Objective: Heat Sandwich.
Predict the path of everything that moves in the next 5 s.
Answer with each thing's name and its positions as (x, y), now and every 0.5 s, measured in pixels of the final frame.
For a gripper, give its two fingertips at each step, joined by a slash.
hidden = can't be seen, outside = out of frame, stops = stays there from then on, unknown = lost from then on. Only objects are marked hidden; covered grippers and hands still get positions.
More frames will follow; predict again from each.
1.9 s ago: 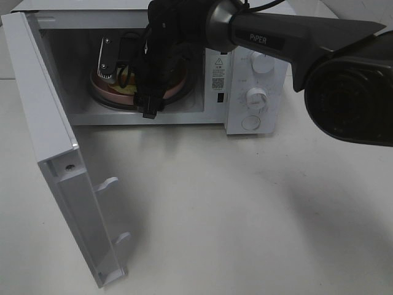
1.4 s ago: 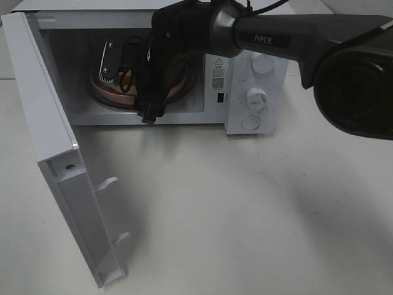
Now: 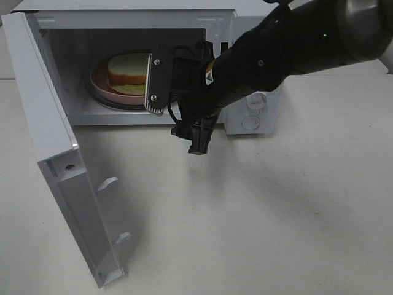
right gripper: (173, 131)/(172, 97) (191, 138)/(191, 101) (215, 151)/(216, 111) (247, 165)/(259, 146) outside outside outside outside outside outside outside

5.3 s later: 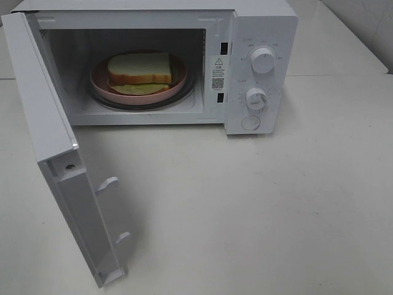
white microwave door: (58, 143) (58, 143) (58, 143) (58, 143) (58, 143) (58, 143) (64, 141) (102, 113) (125, 90) (127, 81) (127, 79)
left gripper: outside outside outside outside outside (4, 81)/(7, 88) (16, 83)/(20, 91) (61, 90)/(65, 98) (117, 83)/(120, 90) (165, 66)/(168, 74) (200, 57)/(202, 64)

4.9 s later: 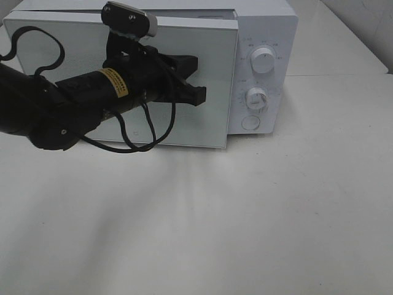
left gripper: (195, 58)/(197, 66) (221, 50)/(223, 57) (228, 51)/(231, 57) (235, 51)/(238, 58) (233, 54)/(236, 60) (195, 68)/(197, 74) (156, 100)/(161, 106) (118, 131)/(126, 137) outside outside outside

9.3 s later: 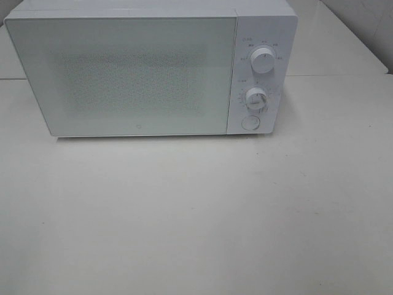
right gripper: outside outside outside outside outside (352, 52)/(386, 48) (329, 70)/(365, 69) (301, 95)/(341, 97) (282, 109)/(324, 111) (264, 111)/(305, 112) (246, 112)/(286, 112)

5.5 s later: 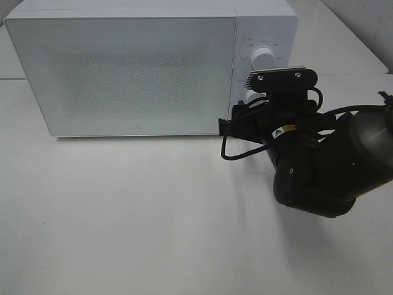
right gripper: (238, 105)/(276, 104) (234, 96)/(272, 96) (239, 96)/(270, 96) (246, 97)/(266, 98) (247, 95)/(265, 101) (249, 93)/(263, 103) (254, 90)/(259, 107) (258, 89)/(254, 108) (259, 89)/(254, 108) (259, 89)/(254, 108) (259, 79)/(249, 116)

